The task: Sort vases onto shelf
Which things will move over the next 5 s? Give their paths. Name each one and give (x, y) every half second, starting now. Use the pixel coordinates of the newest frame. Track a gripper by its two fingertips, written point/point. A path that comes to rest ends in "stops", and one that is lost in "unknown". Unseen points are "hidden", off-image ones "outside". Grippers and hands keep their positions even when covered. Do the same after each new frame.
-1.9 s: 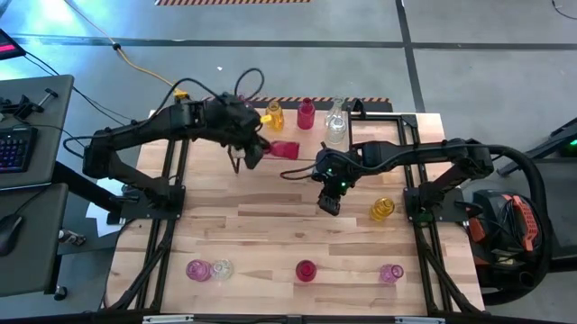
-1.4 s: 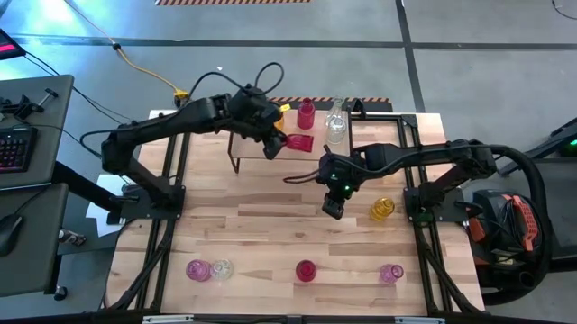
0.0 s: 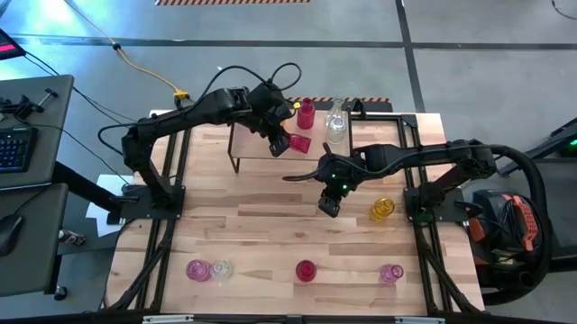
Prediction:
robot's right gripper: (320, 202)/(322, 197) (320, 202)/(322, 198) (320, 202)/(322, 198) (316, 195)/(319, 191) (317, 197)/(319, 192) (315, 196)/(317, 192) (311, 196)/(313, 190) (306, 193)/(310, 181) (299, 177)/(306, 159) (294, 162)/(302, 143) (292, 152)/(299, 133)

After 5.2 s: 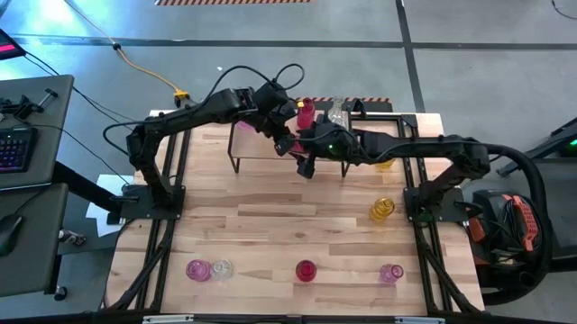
red square glass vase: (298, 145) (299, 145) (299, 146) (299, 147) (299, 146) (299, 144) (298, 143) (299, 143) (300, 142) (300, 139) (307, 130)
robot's left gripper: (293, 137)/(293, 139) (294, 140)/(295, 142) (295, 141)/(295, 142) (295, 140)/(296, 142) (297, 139)/(297, 140) (297, 139)/(298, 141) (297, 135)/(298, 137) (298, 134)/(299, 138) (297, 132)/(300, 137) (285, 127)/(287, 133) (275, 123)/(276, 130)
robot's right gripper: (289, 152)/(296, 133) (291, 150)/(297, 136) (293, 146)/(295, 142) (292, 147)/(295, 142) (292, 146)/(295, 139) (294, 144)/(296, 140) (294, 141)/(297, 137) (295, 141)/(298, 137) (298, 141)/(300, 137) (299, 136)/(302, 133) (305, 121)/(309, 118)

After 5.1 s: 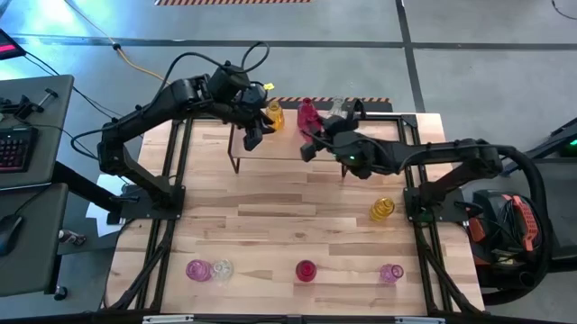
red square glass vase: (309, 129) (316, 139) (307, 139) stops
robot's right gripper: (310, 120)/(315, 117) (319, 132)/(323, 130) (308, 131)/(312, 129) (301, 130)/(304, 128) (304, 130)/(308, 127) (304, 129)/(308, 126) (305, 129)/(310, 125) (302, 130)/(309, 125) (300, 130)/(309, 124) (301, 128)/(309, 122) (298, 122)/(307, 115)

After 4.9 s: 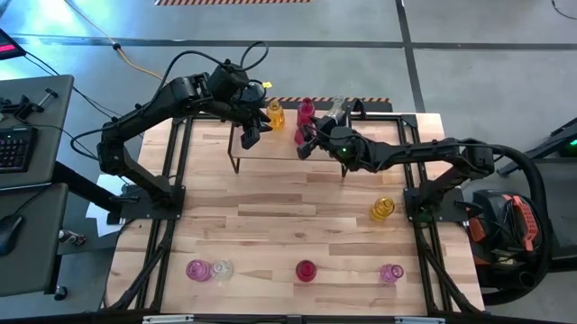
robot's left gripper: (270, 121)/(272, 128) (268, 124)/(269, 131) (255, 134)/(256, 141) (243, 140)/(244, 147) (237, 146)/(238, 153) (246, 150)/(247, 157) (247, 152)/(250, 157) (252, 157)/(257, 161) (282, 169)/(286, 177) (305, 167)/(304, 177) (308, 169)/(304, 181)
robot's right gripper: (299, 124)/(307, 117) (300, 120)/(309, 112) (312, 117)/(322, 109) (339, 152)/(348, 145) (352, 182)/(361, 175) (358, 190)/(366, 181) (359, 190)/(366, 181) (359, 188)/(366, 178) (364, 195)/(371, 185) (370, 202)/(377, 194) (377, 185)/(385, 178)

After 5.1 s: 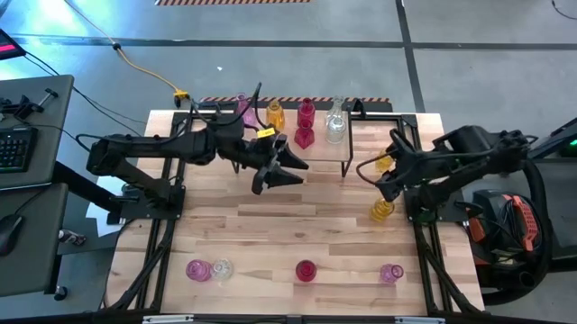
yellow glass vase: (381, 210) (381, 210) (381, 210) (381, 210) (380, 211) (381, 211) (381, 212) (369, 216) (349, 221) (334, 221) (323, 223)
robot's left gripper: (309, 169)/(304, 182) (309, 171)/(303, 185) (312, 175)/(308, 189) (315, 178)/(312, 192) (316, 179)/(312, 192) (316, 179)/(312, 192) (316, 180)/(311, 195) (316, 177)/(312, 192) (317, 185)/(314, 200) (320, 201)/(317, 215) (320, 203)/(317, 217)
robot's right gripper: (377, 184)/(385, 177) (396, 193)/(406, 189) (390, 203)/(400, 199) (390, 201)/(400, 197) (386, 205)/(395, 201) (390, 205)/(391, 204) (391, 204)/(391, 204) (379, 210)/(379, 210) (361, 215)/(361, 215) (348, 213)/(348, 213) (335, 217)/(335, 217)

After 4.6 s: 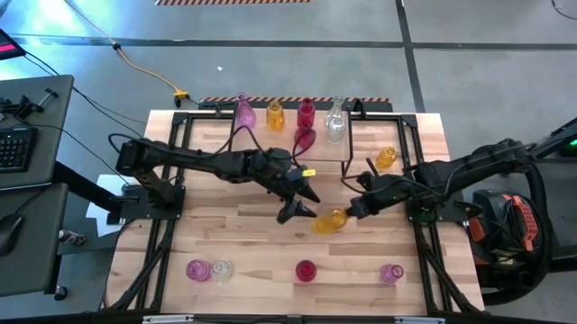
yellow glass vase: (332, 221) (321, 224) (312, 222) (305, 221) stops
robot's right gripper: (345, 213)/(345, 213) (334, 214)/(335, 214) (323, 210)/(323, 210) (317, 210)/(317, 210) stops

